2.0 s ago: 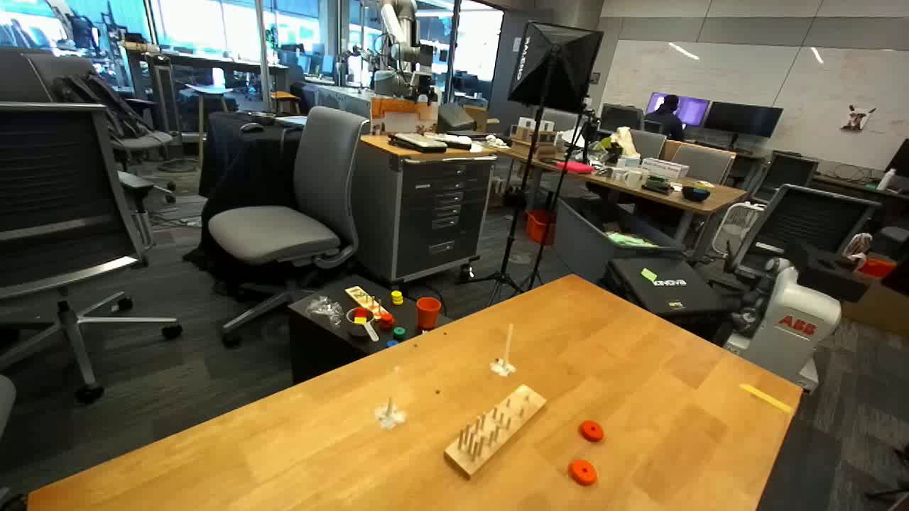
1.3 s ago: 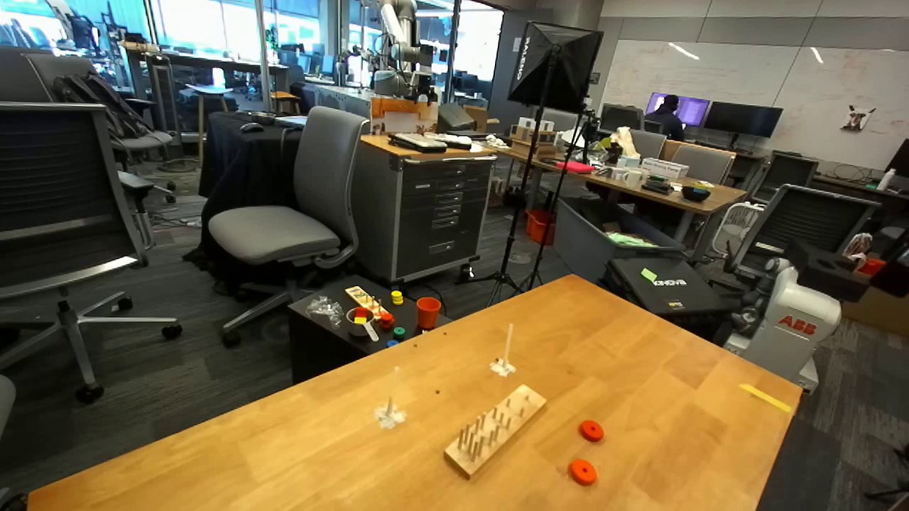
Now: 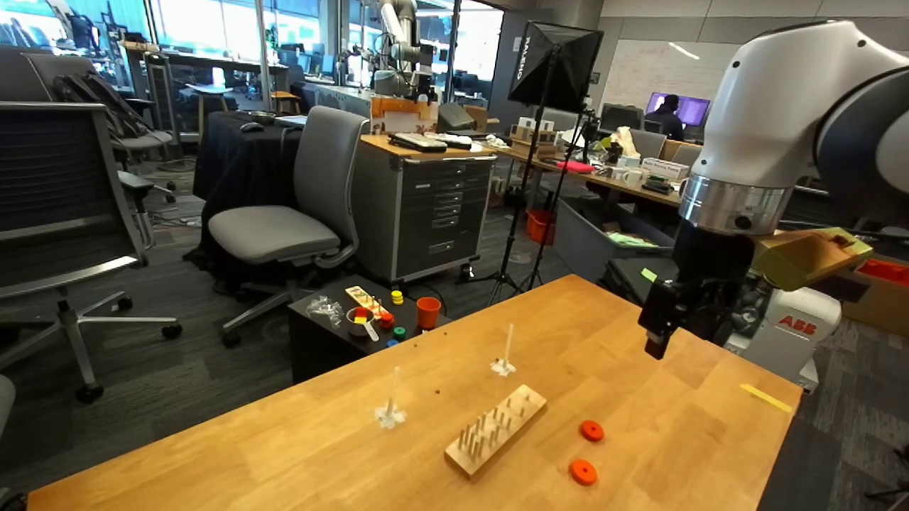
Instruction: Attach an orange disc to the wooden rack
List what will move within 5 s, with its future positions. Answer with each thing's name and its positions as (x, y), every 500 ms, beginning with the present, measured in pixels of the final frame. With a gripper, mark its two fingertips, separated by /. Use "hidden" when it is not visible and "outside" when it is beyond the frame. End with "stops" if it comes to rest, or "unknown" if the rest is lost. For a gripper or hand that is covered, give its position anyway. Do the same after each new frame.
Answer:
orange disc: (582, 471) (582, 471) (582, 471) (579, 466) (569, 456) (561, 454) stops
gripper: (696, 336)/(654, 354) (682, 403)/(637, 421) (616, 447)/(570, 464) (581, 465)/(535, 482) (590, 462)/(543, 477) (603, 455)/(556, 470) (604, 435)/(558, 450) (580, 454)/(534, 473) (581, 443)/(536, 460) (586, 446)/(541, 463) (576, 452)/(543, 463)

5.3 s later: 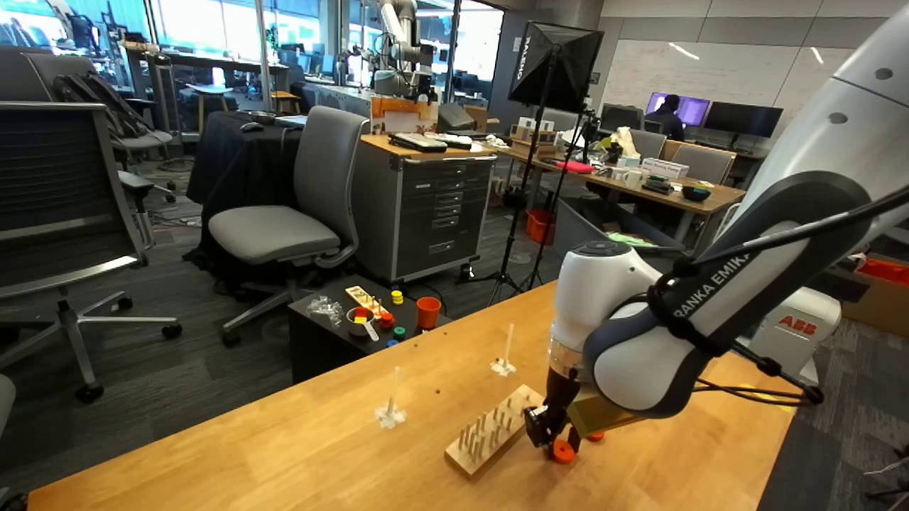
orange disc: (562, 451) (561, 447) (558, 424) (543, 403) (531, 392) (527, 403) (524, 406) stops
gripper: (570, 449)/(548, 456) (570, 445)/(549, 451) (567, 422)/(546, 427) (552, 401)/(532, 405) (540, 391)/(519, 395) (535, 402)/(514, 406) (532, 404)/(512, 408) (535, 406)/(515, 410) (546, 402)/(509, 410) (553, 359)/(508, 368) (586, 317)/(543, 334)

